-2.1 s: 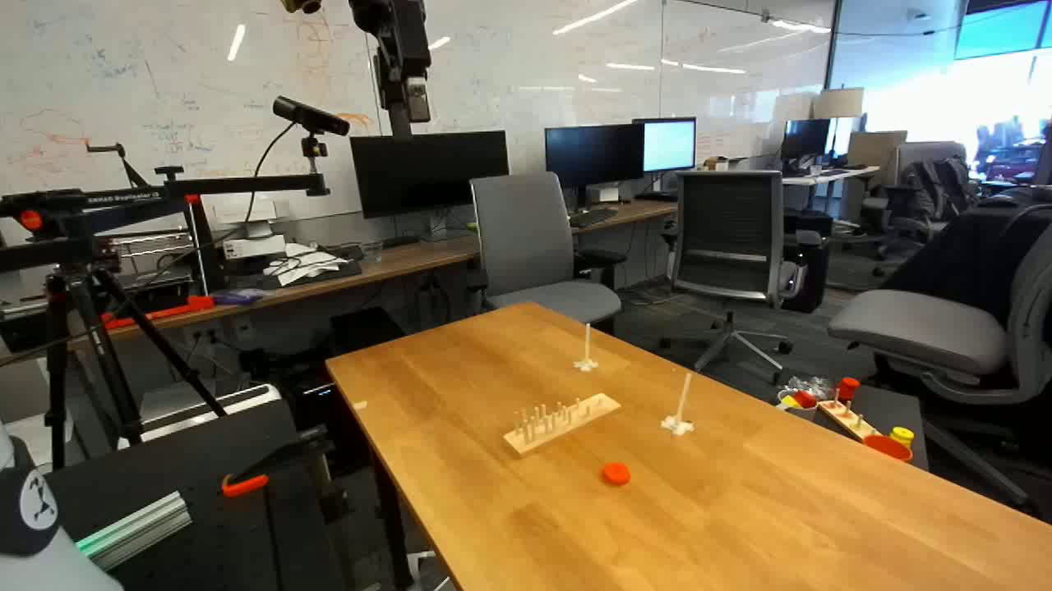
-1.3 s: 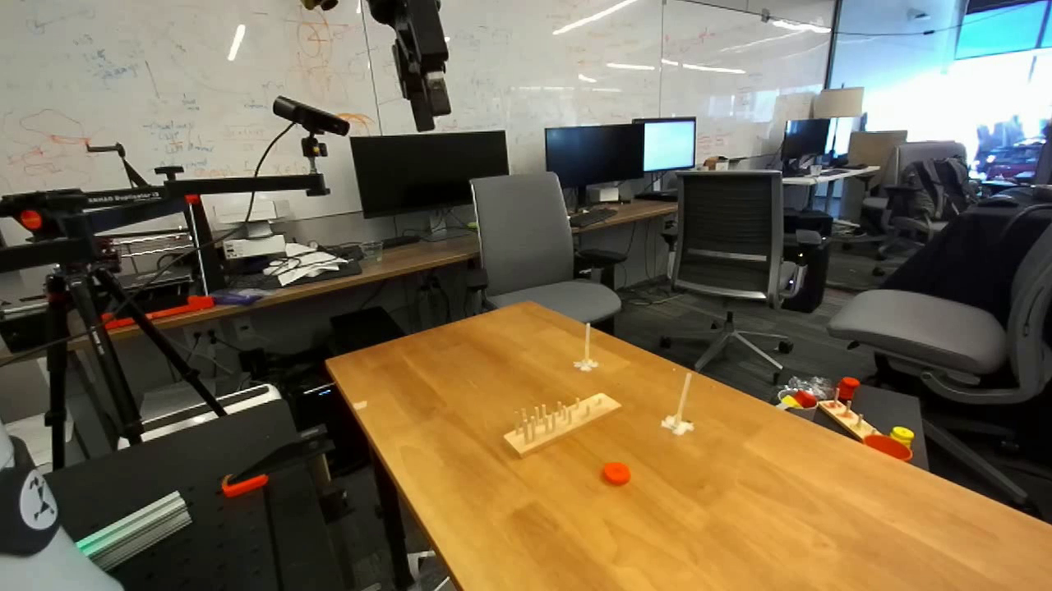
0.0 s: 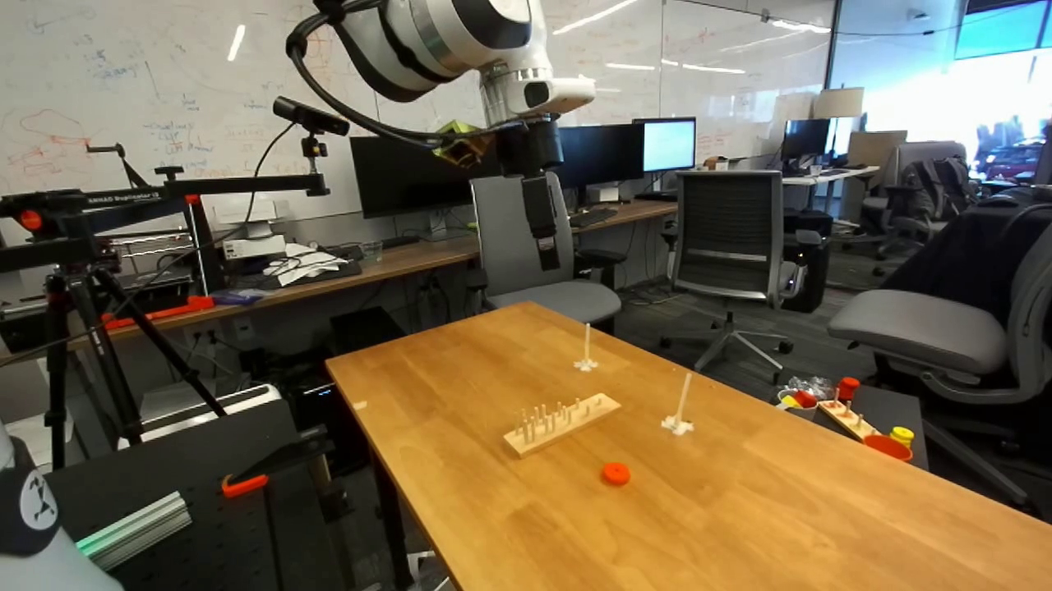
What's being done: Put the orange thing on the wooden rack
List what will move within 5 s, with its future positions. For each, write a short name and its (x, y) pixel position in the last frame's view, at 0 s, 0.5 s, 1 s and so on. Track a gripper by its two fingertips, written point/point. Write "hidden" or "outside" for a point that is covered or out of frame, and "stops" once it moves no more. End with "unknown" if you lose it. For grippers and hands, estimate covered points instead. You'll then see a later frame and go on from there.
gripper: (554, 269)/(553, 260) (579, 318)/(592, 297) (577, 369)/(587, 346) (577, 372)/(582, 350) (580, 374)/(563, 353) (629, 369)/(599, 355) (630, 387)/(601, 371) (651, 427)/(625, 405) (628, 448)/(616, 419) (638, 475)/(626, 444) (639, 475)/(627, 444)

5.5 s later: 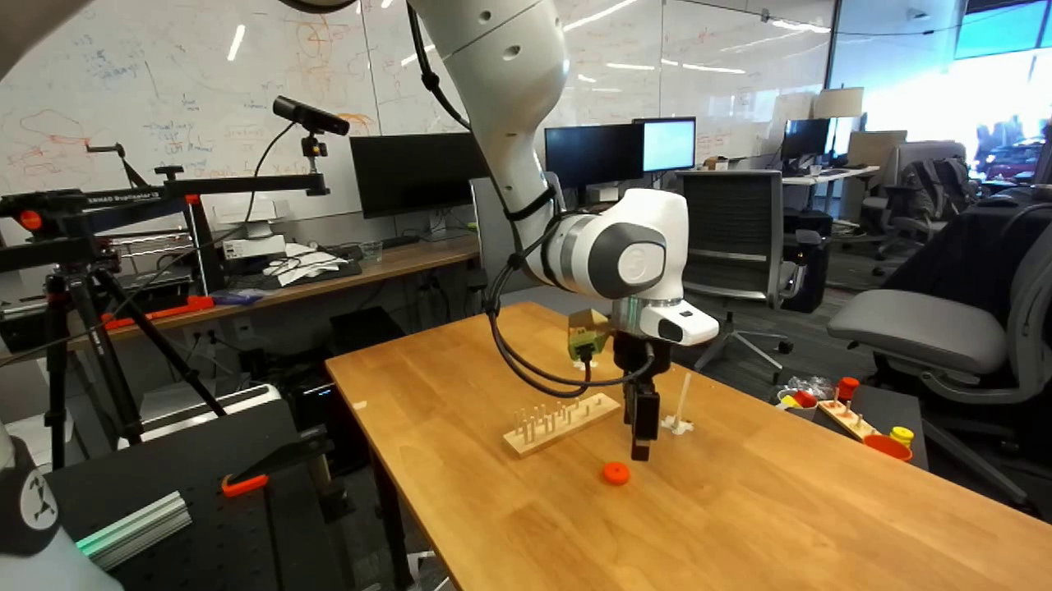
gripper: (640, 459)/(631, 426) (630, 447)/(637, 411) (589, 457)/(583, 421) (591, 454)/(586, 420) (606, 453)/(604, 418) (605, 439)/(610, 404) (607, 461)/(608, 427) (605, 482)/(607, 447) (600, 488)/(600, 453) (590, 472)/(603, 438) (585, 464)/(599, 428)

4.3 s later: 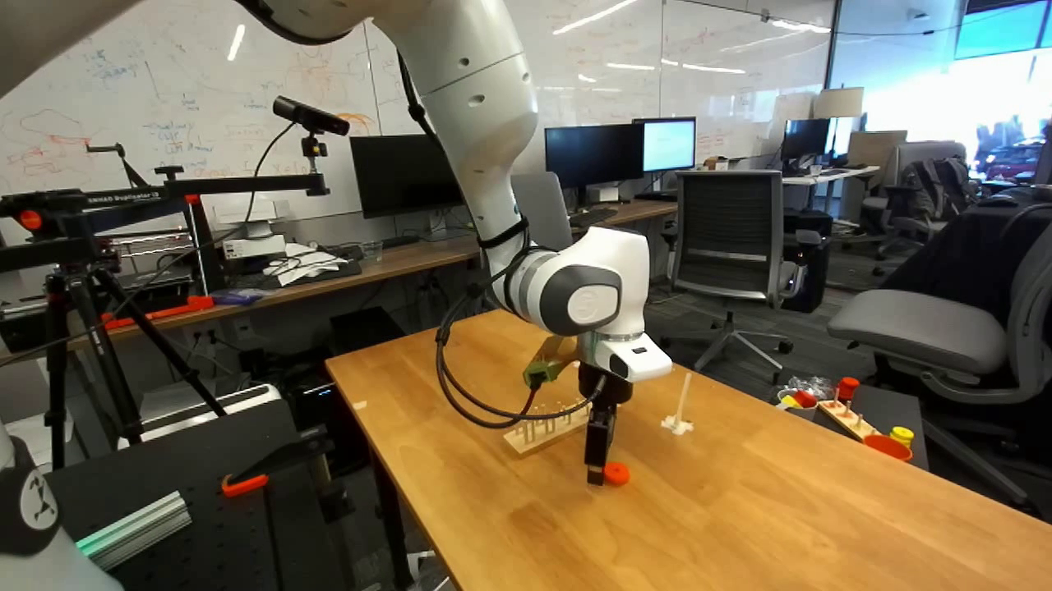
gripper: (596, 483)/(602, 448) (589, 454)/(608, 420) (581, 473)/(589, 435) (571, 480)/(569, 441) (573, 464)/(561, 426) (565, 471)/(539, 437) (563, 477)/(537, 443) (589, 473)/(562, 439) (616, 479)/(589, 443) (636, 498)/(609, 460) (638, 496)/(612, 458)

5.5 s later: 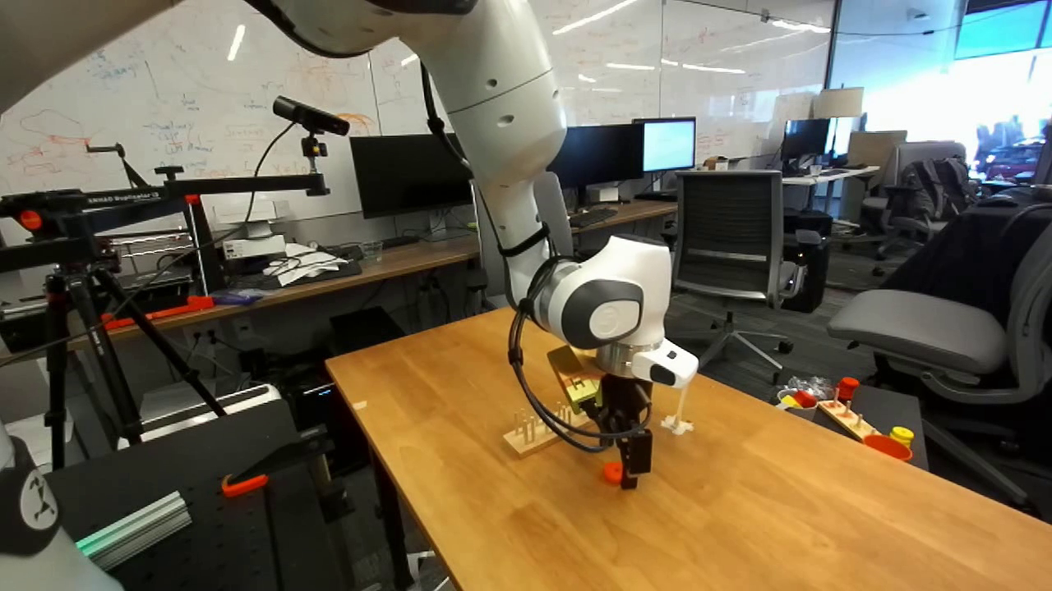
orange disc: (615, 473) (616, 471) (613, 464) (610, 460) (608, 458) (593, 440) (594, 422) (594, 410) (591, 402) stops
gripper: (628, 485)/(606, 447) (628, 486)/(611, 450) (623, 473)/(616, 454) (622, 473)/(616, 454) (619, 471)/(614, 452) (602, 451)/(596, 435) (605, 432)/(598, 416) (603, 412)/(596, 397) (601, 404)/(593, 390) (599, 411)/(591, 397) (599, 414)/(591, 399)

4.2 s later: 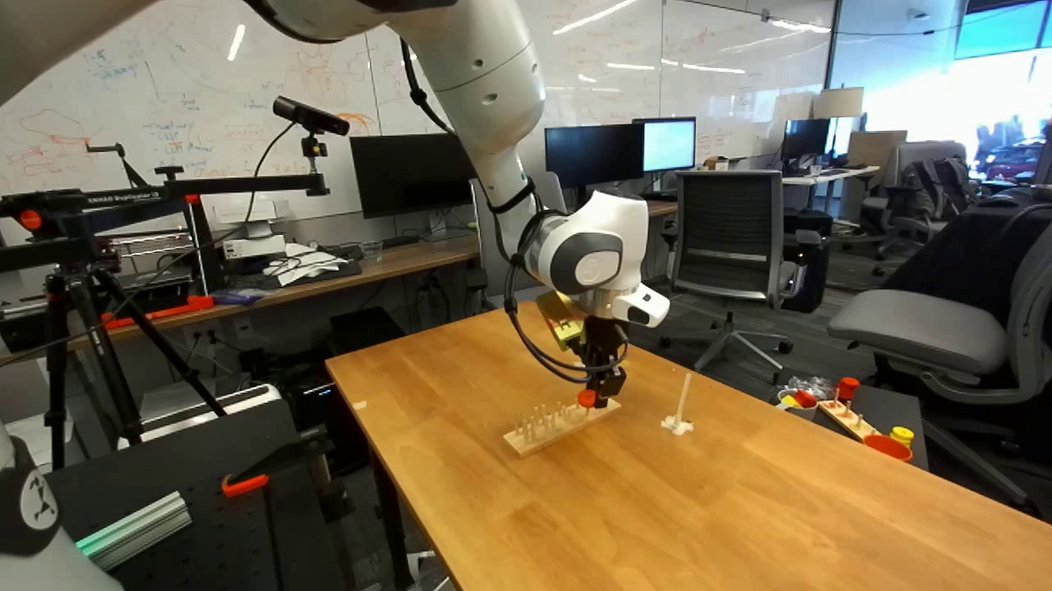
gripper: (600, 407)/(592, 393) (598, 412)/(590, 398) (600, 414)/(592, 400) (600, 412)/(592, 398) (599, 414)/(591, 400) (606, 412)/(588, 383) (603, 385)/(584, 357) (590, 385)/(572, 355) (586, 394)/(570, 362) (589, 408)/(574, 375) (592, 413)/(577, 379)

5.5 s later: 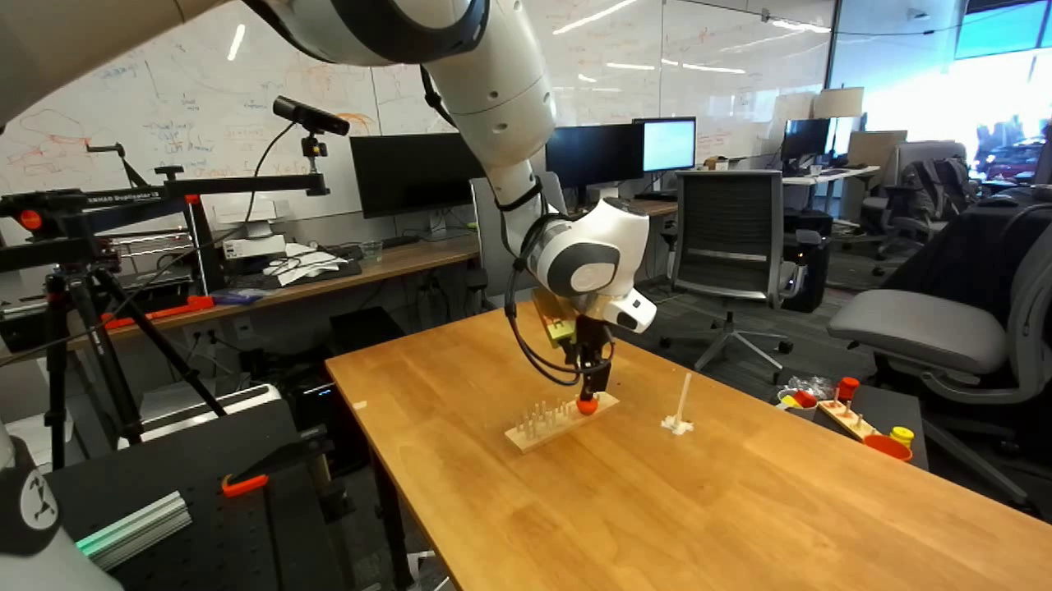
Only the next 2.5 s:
gripper: (586, 398)/(570, 365) (579, 391)/(564, 359) (579, 391)/(563, 359) (578, 397)/(563, 364) (579, 401)/(564, 368) (583, 359)/(562, 333)

